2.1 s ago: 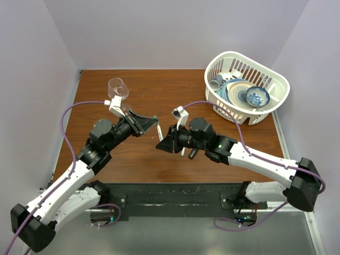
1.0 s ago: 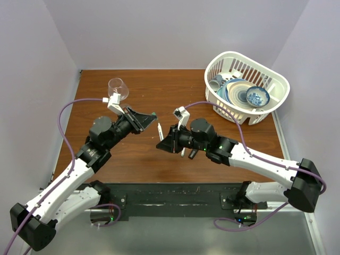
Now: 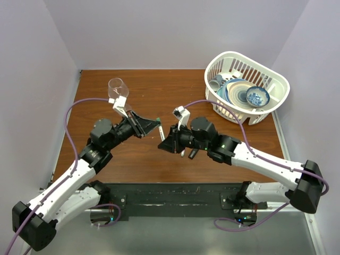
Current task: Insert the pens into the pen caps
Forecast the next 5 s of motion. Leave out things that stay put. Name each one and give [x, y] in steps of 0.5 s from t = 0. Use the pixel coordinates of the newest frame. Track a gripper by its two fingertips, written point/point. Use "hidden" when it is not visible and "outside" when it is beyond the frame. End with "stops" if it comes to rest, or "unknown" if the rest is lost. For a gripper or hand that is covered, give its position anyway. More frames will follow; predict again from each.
white marker pen: [162, 135] [164, 131] [164, 131] [163, 130] [157, 128] [154, 127] [152, 127] stops
green pen cap: [159, 122] [160, 117] [160, 117] [160, 118] [152, 115] [148, 115] [146, 116] stops
robot's left gripper: [159, 122]/[160, 122] [160, 122]/[163, 125] [161, 111]/[164, 117] [164, 113]/[164, 113] [157, 112]/[157, 112] [152, 114]/[152, 114] [151, 115]/[151, 115] [154, 113]/[154, 113] [152, 113]/[152, 113] [150, 114]/[150, 114] [152, 117]/[152, 117]
robot's right gripper: [159, 145]/[160, 144] [160, 141]/[161, 141] [159, 143]/[160, 141] [159, 143]/[160, 142] [156, 138]/[157, 136] [154, 139]/[155, 137] [153, 140]/[154, 138] [153, 138]/[154, 136] [152, 138]/[153, 136] [149, 138]/[149, 136] [150, 139]/[150, 138]

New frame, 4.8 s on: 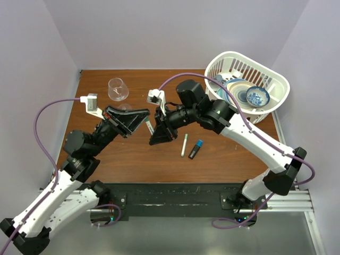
white marker pen: [150, 127] [149, 130] [147, 130] [145, 130] [145, 132] [146, 132] [146, 128] [154, 134] [160, 137] [161, 138] [161, 142]
green pen cap: [146, 117] [144, 120] [142, 120] [141, 119] [141, 122] [142, 121] [142, 117] [153, 121] [161, 123] [162, 125] [161, 131]
robot's left gripper: [152, 115]/[152, 115] [150, 121]/[150, 121] [148, 117]/[148, 117] [148, 119]/[148, 119] [148, 121]/[148, 121] [150, 120]/[150, 120] [150, 117]/[150, 117] [150, 112]/[150, 112] [168, 122]/[168, 122] [160, 123]/[160, 123] [163, 130]/[163, 130]
robot's right gripper: [150, 139]/[150, 137] [149, 144]/[150, 142] [146, 139]/[147, 137] [144, 141]/[145, 139] [144, 144]/[145, 142] [145, 142]/[145, 141] [144, 139]/[145, 137] [139, 137]/[140, 135] [174, 146]/[180, 131] [182, 135]/[198, 128] [189, 132]/[207, 130]

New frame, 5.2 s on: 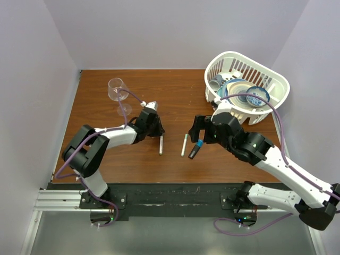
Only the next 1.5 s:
robot's left gripper: [161, 131]/[164, 131] [156, 114]/[171, 116] [150, 113]/[164, 119] [150, 114]/[163, 120]
robot's right gripper: [190, 131]/[209, 130] [194, 124]/[213, 125] [195, 121]/[214, 123] [192, 120]/[210, 123]

